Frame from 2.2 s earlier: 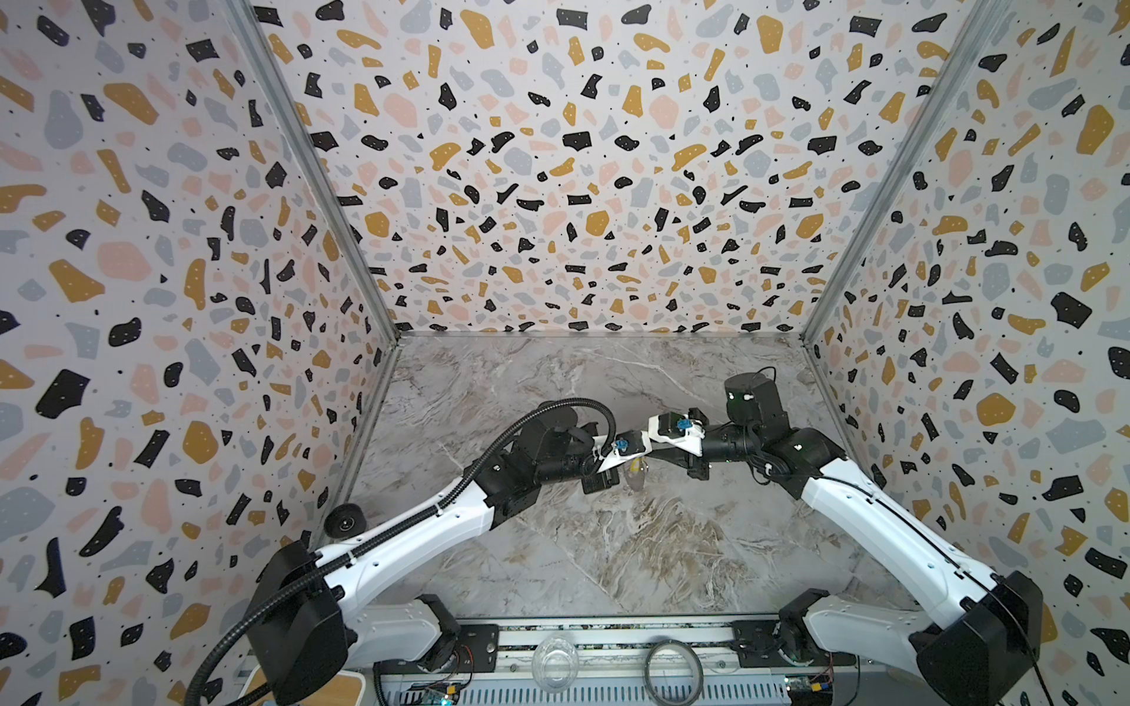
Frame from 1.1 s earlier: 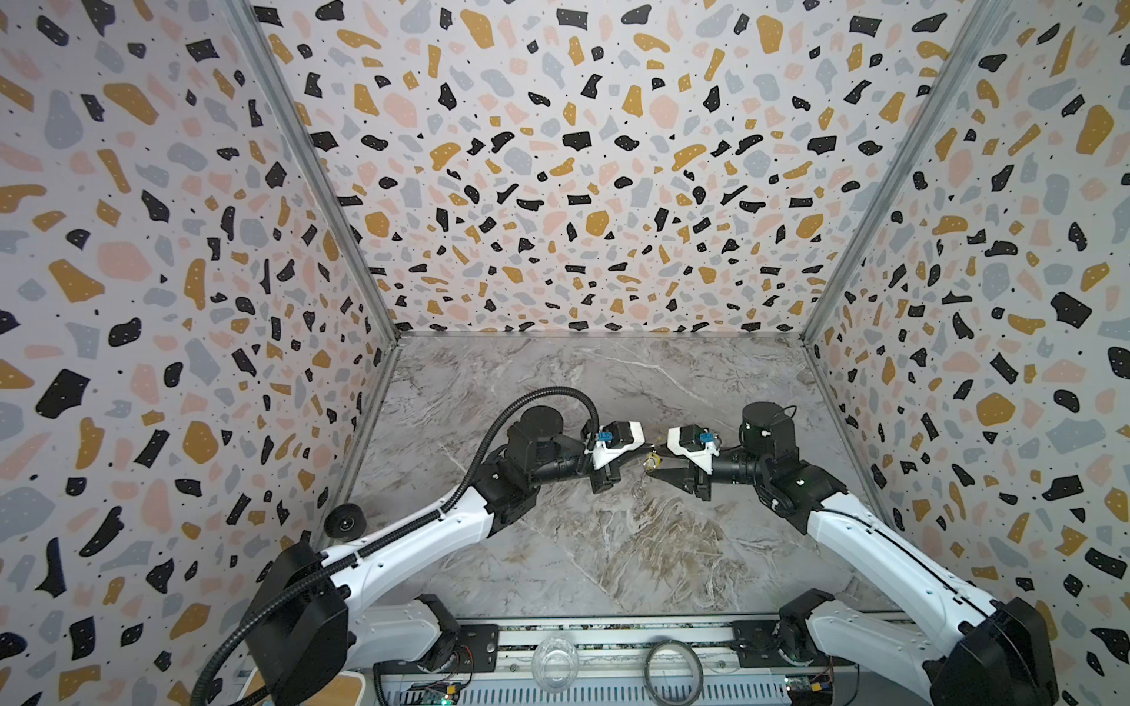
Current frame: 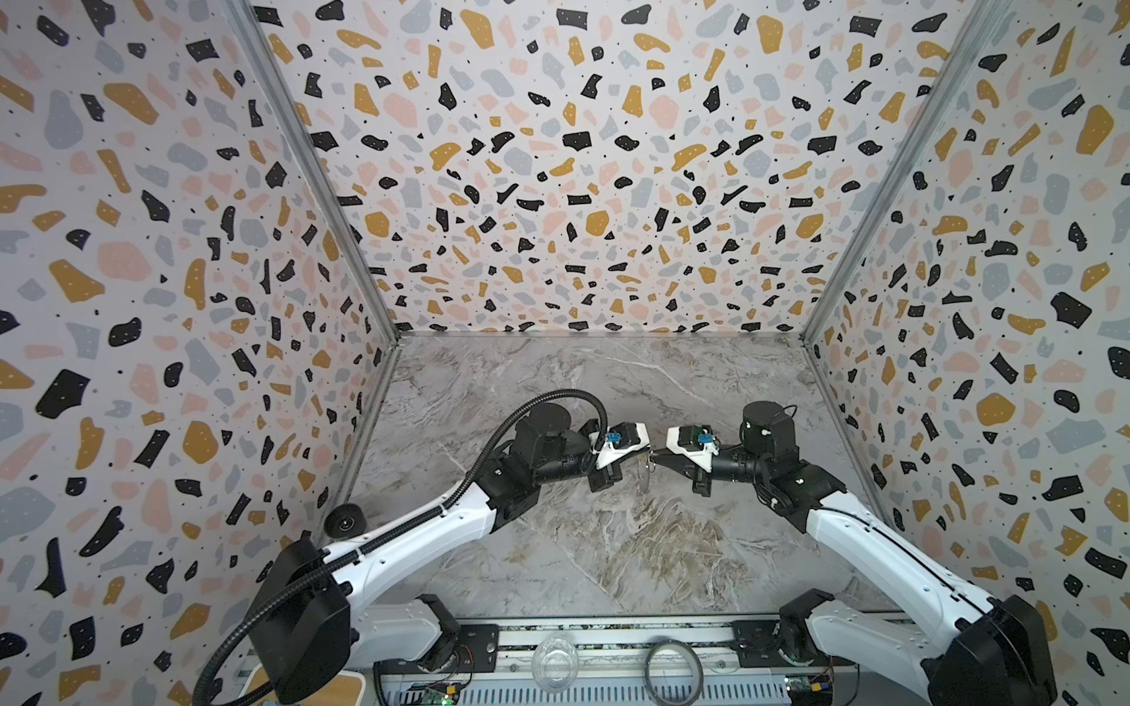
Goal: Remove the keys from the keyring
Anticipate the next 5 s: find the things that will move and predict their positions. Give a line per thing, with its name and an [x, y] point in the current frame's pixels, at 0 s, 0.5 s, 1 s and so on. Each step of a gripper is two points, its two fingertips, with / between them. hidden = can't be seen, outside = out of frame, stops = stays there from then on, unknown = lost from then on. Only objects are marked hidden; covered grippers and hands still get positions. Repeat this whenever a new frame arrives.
robot's left gripper: [646, 446]/[646, 447] [642, 440]/[642, 441] [638, 436]/[638, 437] [638, 435]/[638, 436] [643, 434]/[643, 434] [646, 433]/[647, 434] [649, 429]/[653, 440] [635, 423]/[643, 442] [644, 425]/[652, 444] stops
robot's right gripper: [650, 457]/[650, 455] [652, 451]/[652, 449] [653, 444]/[654, 442] [656, 438]/[657, 437] [658, 431]/[659, 429] [662, 427]/[662, 426] [662, 428]/[662, 426] [659, 425]/[659, 424] [657, 429]/[657, 427] stops

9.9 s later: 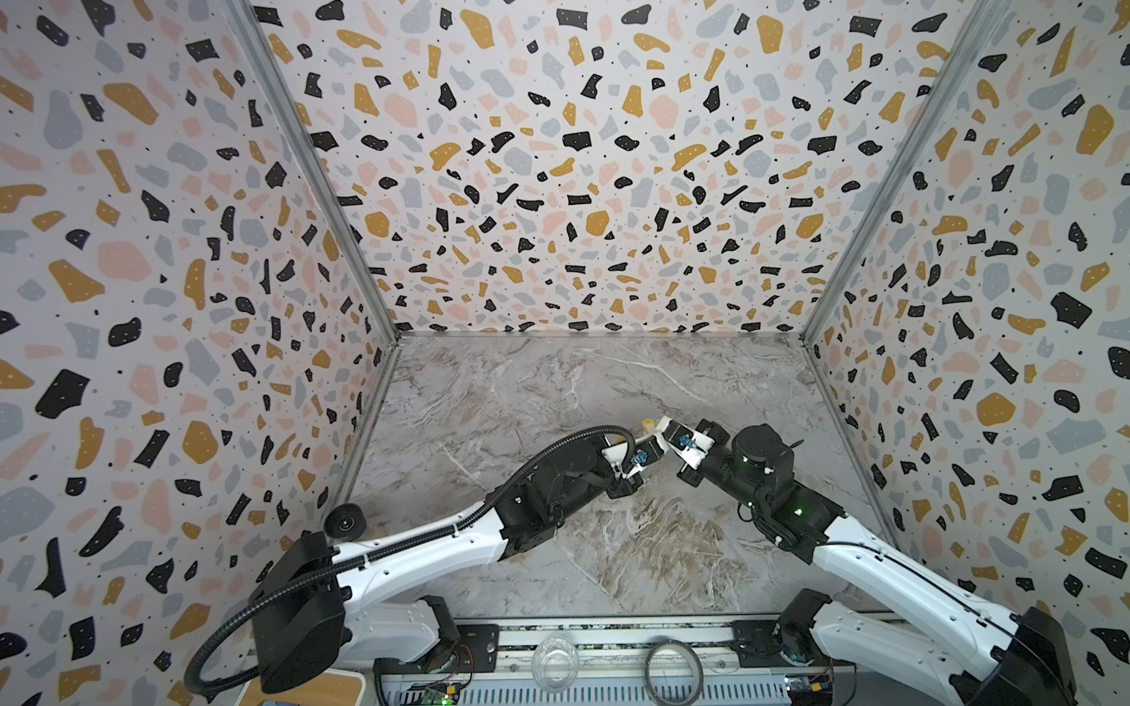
robot's right gripper: [659, 428]/[660, 427] [664, 433]/[674, 418] [659, 457]/[667, 438] [653, 452]/[660, 437] [657, 434]/[665, 422] [658, 432]/[659, 430] [660, 427]/[661, 425] stops

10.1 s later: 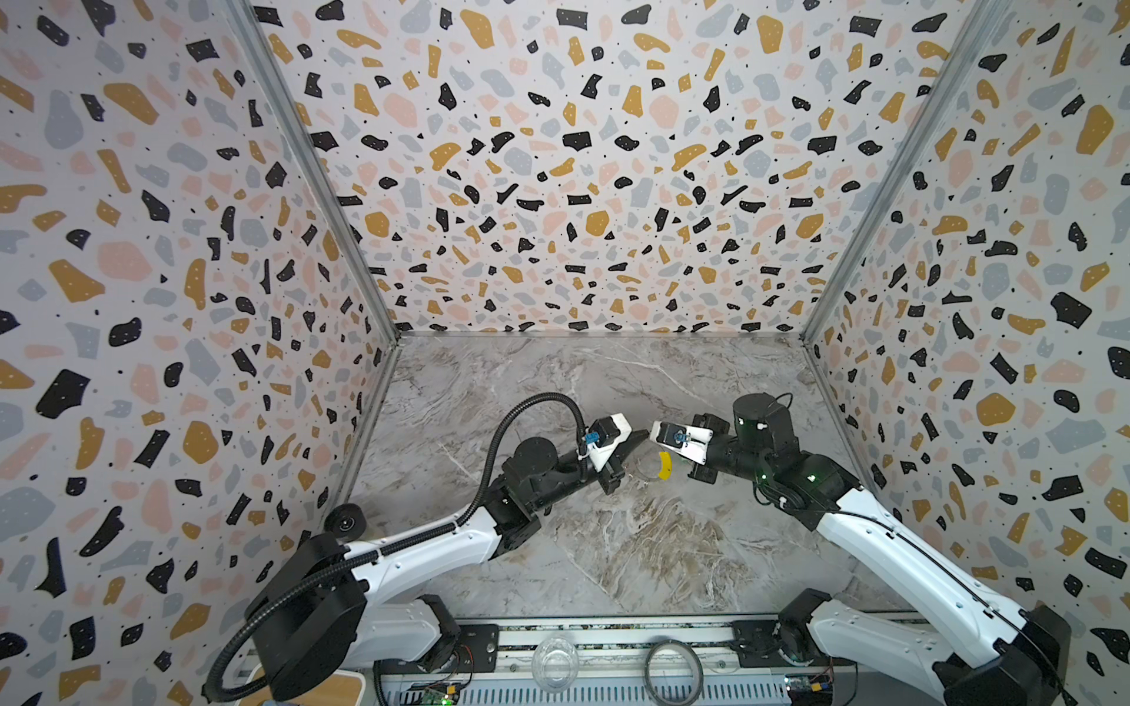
large metal keyring with yellow sleeve: [652, 459] [655, 459] [649, 460] [635, 462] [645, 450] [615, 461] [597, 465] [599, 459] stops
robot's left gripper: [645, 431]/[646, 432] [648, 429]/[649, 430] [651, 426]/[651, 427] [651, 423]/[652, 424] [643, 414]/[643, 414] [617, 419]/[617, 420] [587, 444]/[587, 445] [580, 446]/[581, 446] stops
robot's right gripper: [663, 436]/[664, 435] [657, 438]/[657, 436] [655, 437]/[655, 435] [646, 438]/[647, 436] [672, 437]/[673, 435] [672, 452]/[673, 450] [666, 482]/[666, 480] [662, 486]/[668, 471] [667, 456]/[678, 438] [674, 462]/[687, 444] [680, 454]/[695, 435]

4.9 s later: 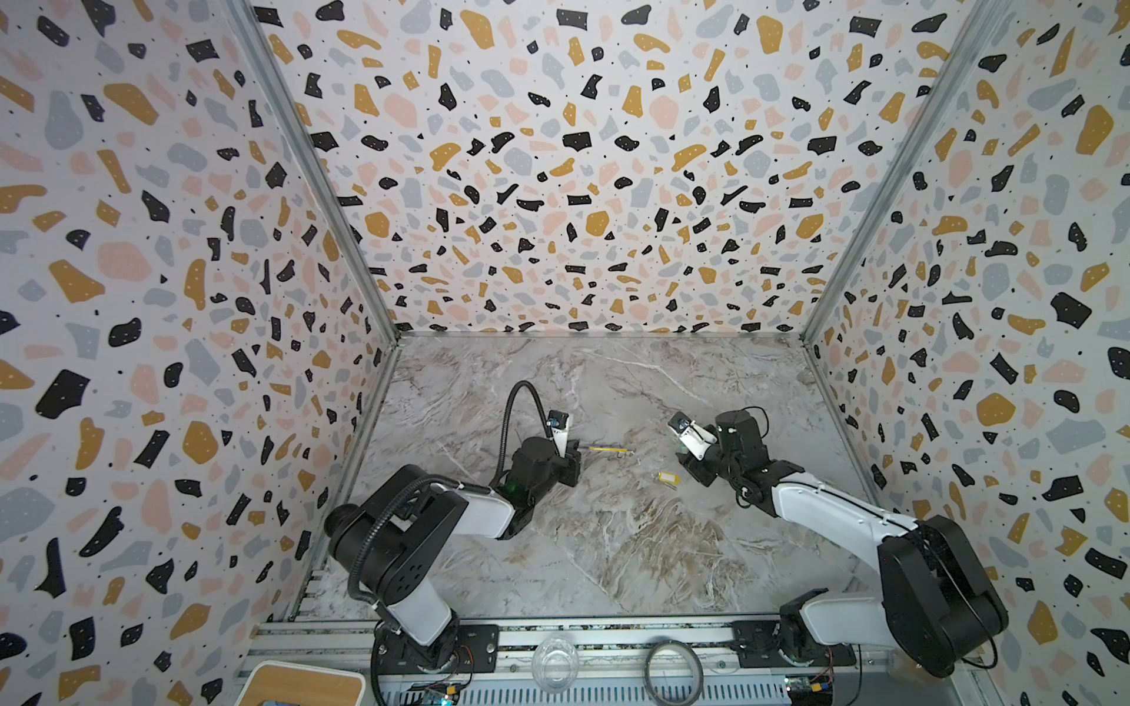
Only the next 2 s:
robot's left gripper: [575, 442]/[576, 442] [551, 433]/[566, 437] [414, 437]/[464, 423] [416, 461]/[464, 450] [424, 443]/[471, 435]
robot's right gripper: [679, 454]/[694, 436] [693, 444]/[717, 423] [740, 451]/[785, 450] [731, 437]/[775, 435] [732, 431]/[776, 428]

